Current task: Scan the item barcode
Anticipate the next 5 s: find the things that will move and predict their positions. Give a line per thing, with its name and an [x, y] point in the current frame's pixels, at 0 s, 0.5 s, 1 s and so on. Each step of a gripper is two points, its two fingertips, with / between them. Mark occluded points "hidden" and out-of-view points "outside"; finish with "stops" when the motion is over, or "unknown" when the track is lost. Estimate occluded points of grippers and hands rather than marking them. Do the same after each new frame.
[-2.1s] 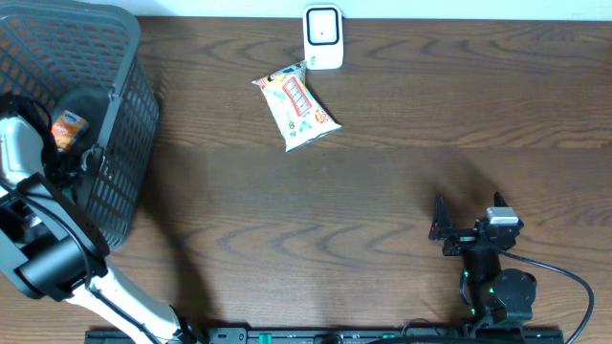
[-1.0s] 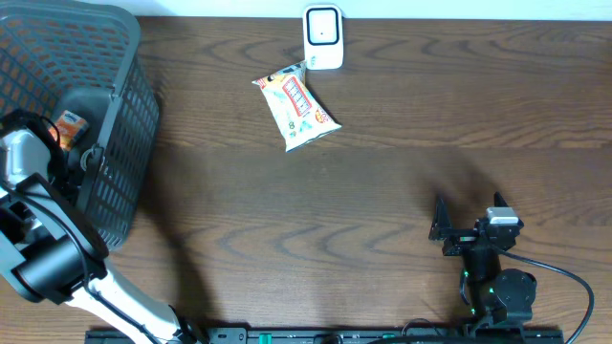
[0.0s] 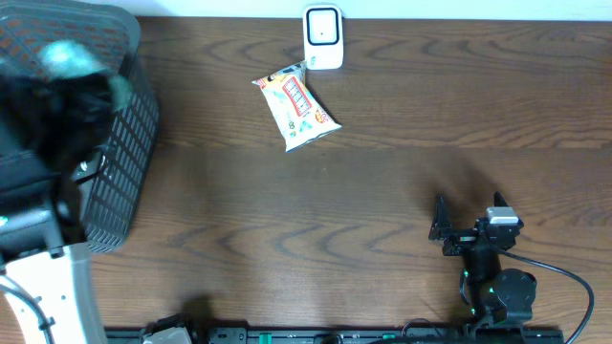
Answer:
light teal pouch: [84, 74] hidden hidden hidden [368, 116] stops
robot's left gripper: [106, 85]/[109, 77] [254, 80]/[261, 75] [304, 108]/[314, 104] [324, 111]/[343, 104] [319, 106]/[340, 100] [138, 61]/[174, 41] [14, 145]/[33, 105] [41, 161]/[58, 124] [40, 180]/[59, 148] [41, 193]/[56, 161] [47, 177]/[57, 152]

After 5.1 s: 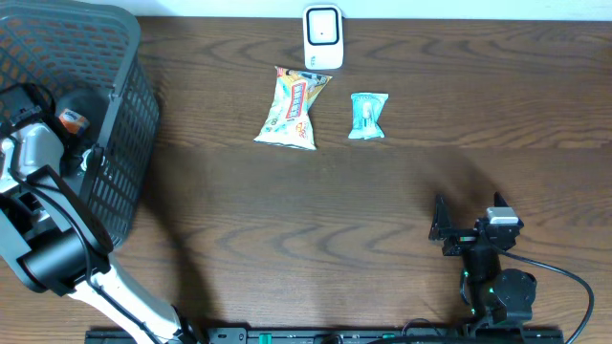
teal tissue pack: hidden hidden [75, 53] [248, 45] [286, 78] [323, 111] [331, 118] stops
robot's left gripper: [47, 174]/[56, 154] [56, 166]/[58, 164] [38, 89]/[39, 87] [264, 56]/[265, 55] [318, 93]/[337, 86] [315, 63]/[343, 60] [64, 62]/[103, 35] [20, 130]/[47, 97] [54, 142]/[72, 110] [55, 149]/[70, 118] [69, 133]/[70, 131]

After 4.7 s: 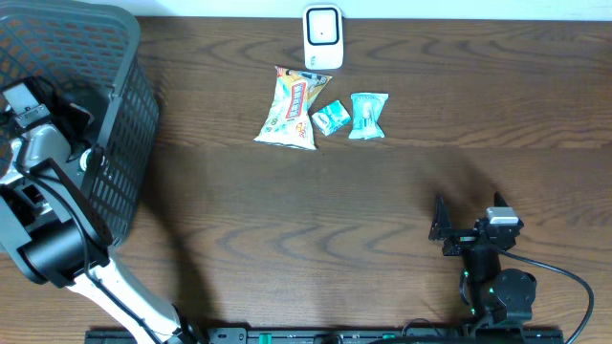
orange tissue pack: [73, 122] [71, 130] [180, 92] [290, 54] [354, 91] [352, 114] stops
robot's left gripper: [62, 139]/[73, 118] [66, 138]/[67, 136] [33, 57]/[33, 55] [275, 60]/[277, 59] [330, 91]/[353, 83] [290, 91]/[319, 90] [119, 109]/[158, 95] [13, 100]/[43, 69] [26, 134]/[57, 98] [69, 161]/[87, 127] [79, 175]/[91, 142]

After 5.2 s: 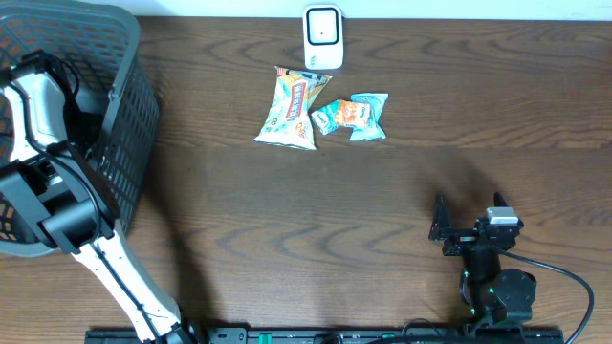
dark packet with white ring label: hidden hidden hidden [85, 146] [115, 98] [213, 92] [317, 130] [336, 152] stops
robot's left gripper: [84, 176]/[95, 144] [90, 172]/[100, 139] [94, 167]/[102, 145] [66, 154]/[74, 129] [31, 96]/[36, 60] [232, 81]/[257, 62] [314, 123]/[340, 115] [306, 130]/[348, 119] [247, 100]/[297, 80] [95, 156]/[141, 110] [48, 240]/[65, 173]

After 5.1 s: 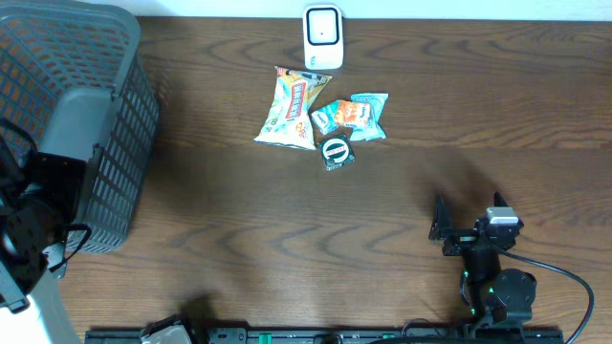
robot's right gripper: [440, 196]/[492, 194] [440, 196]/[492, 194] [440, 196]/[492, 194] [440, 196]/[492, 194] [440, 196]/[492, 194] [440, 196]/[492, 194] [421, 201]/[455, 188] [455, 213]/[488, 181] [461, 133]/[521, 116] [405, 69]/[446, 59] [386, 100]/[417, 109]

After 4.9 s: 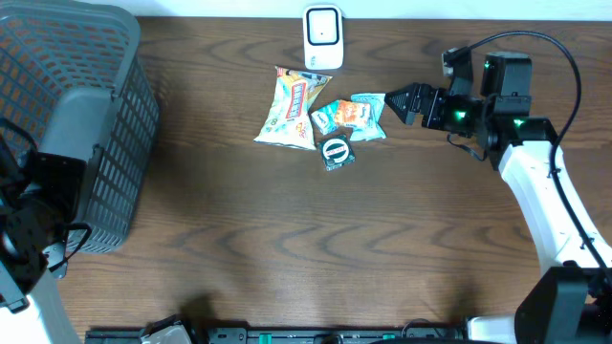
orange tissue pack: [352, 114] [352, 114] [352, 114] [352, 114] [352, 114] [352, 114] [352, 114] [346, 119] hidden [331, 125] [331, 125]
robot's right gripper: [387, 97]/[419, 104] [362, 121]/[394, 129] [342, 135]/[381, 134] [351, 74]/[389, 71] [373, 78]/[426, 76] [367, 59]/[420, 57] [344, 66]/[388, 64] [324, 121]/[361, 117] [295, 147]/[327, 147] [340, 98]/[372, 103] [360, 99]/[398, 103]

